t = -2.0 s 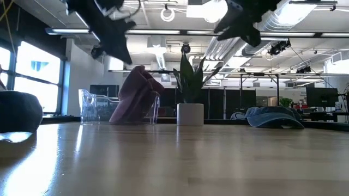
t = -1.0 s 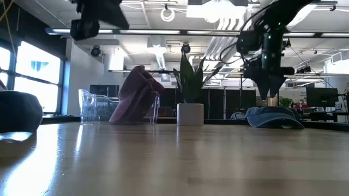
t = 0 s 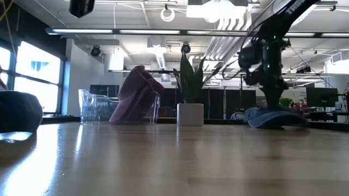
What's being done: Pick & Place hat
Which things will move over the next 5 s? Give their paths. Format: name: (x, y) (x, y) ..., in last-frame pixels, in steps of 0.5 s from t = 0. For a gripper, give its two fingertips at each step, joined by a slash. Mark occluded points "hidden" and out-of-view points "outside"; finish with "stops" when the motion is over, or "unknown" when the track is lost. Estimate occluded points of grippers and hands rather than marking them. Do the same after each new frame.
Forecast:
blue denim cap: (276, 118) (253, 41) (227, 64) (212, 77) (223, 100) (240, 136) (240, 136) (238, 133) (234, 126) (231, 119) (234, 117)
robot's left gripper: outside outside outside outside outside outside outside outside outside outside (141, 15)/(141, 15)
robot's right gripper: (271, 110)/(271, 110) (243, 27)/(243, 28) (224, 1)/(224, 3) (179, 59)/(183, 79) outside/(222, 9) outside (224, 66)/(222, 91) (230, 120)/(235, 138) (187, 49)/(187, 51) (212, 65)/(211, 67) (242, 26)/(242, 52)

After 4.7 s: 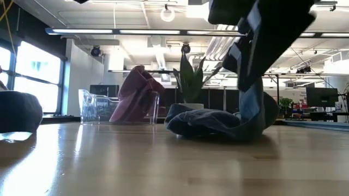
blue denim cap: (229, 117) (237, 118) (245, 119) (252, 120) (251, 120) (247, 119) (245, 119) (253, 120) (263, 119) (240, 111) (215, 110)
robot's left gripper: outside (161, 68)/(162, 67) (175, 124)/(189, 113) (154, 95)/(156, 94) (136, 73)/(136, 73) (125, 76)/(125, 75) (146, 82)/(148, 79) (184, 119)/(199, 104) (202, 106)/(202, 105) (186, 74)/(186, 74) (174, 42)/(174, 42)
robot's right gripper: (247, 79)/(238, 90) (233, 47)/(240, 62) (260, 118)/(260, 119) (268, 103)/(268, 103) (228, 88)/(228, 89) (209, 125)/(209, 125) (234, 90)/(235, 91) (249, 84)/(249, 84) (247, 81)/(247, 82) (225, 102)/(225, 102) (225, 113)/(225, 113)

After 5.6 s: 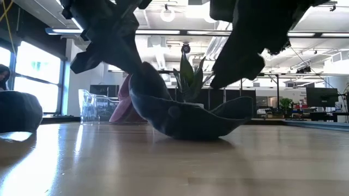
blue denim cap: (185, 112) (180, 115) (173, 105) (167, 90) (162, 86) (153, 73) (155, 62) (170, 62) (185, 61) (189, 58) (191, 55)
robot's left gripper: (143, 77)/(145, 75) (117, 76)/(131, 62) (124, 27)/(128, 1) (168, 47)/(167, 25) (173, 67)/(171, 50) (158, 41)/(157, 38) (162, 18)/(162, 17) (170, 17)/(170, 16) outside outside outside
robot's right gripper: (212, 73)/(210, 88) (203, 129)/(200, 123) (193, 112)/(192, 112) (190, 65)/(190, 67) (183, 56)/(183, 56) (202, 19)/(199, 29) outside/(192, 13) outside/(233, 31) outside/(226, 8) outside outside

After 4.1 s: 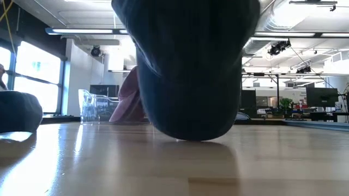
blue denim cap: (188, 61) (190, 58) (191, 55) hidden hidden hidden (347, 19) hidden hidden hidden hidden
robot's left gripper: outside outside outside (148, 20)/(148, 4) outside outside outside outside outside outside outside

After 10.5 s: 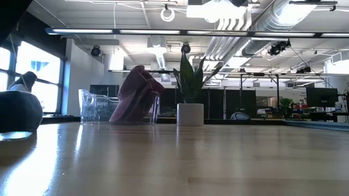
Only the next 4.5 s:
black cap: (15, 112) (15, 112) (15, 112) (15, 112) (15, 112) (15, 112) (18, 112) (23, 110) (27, 105) (87, 90)

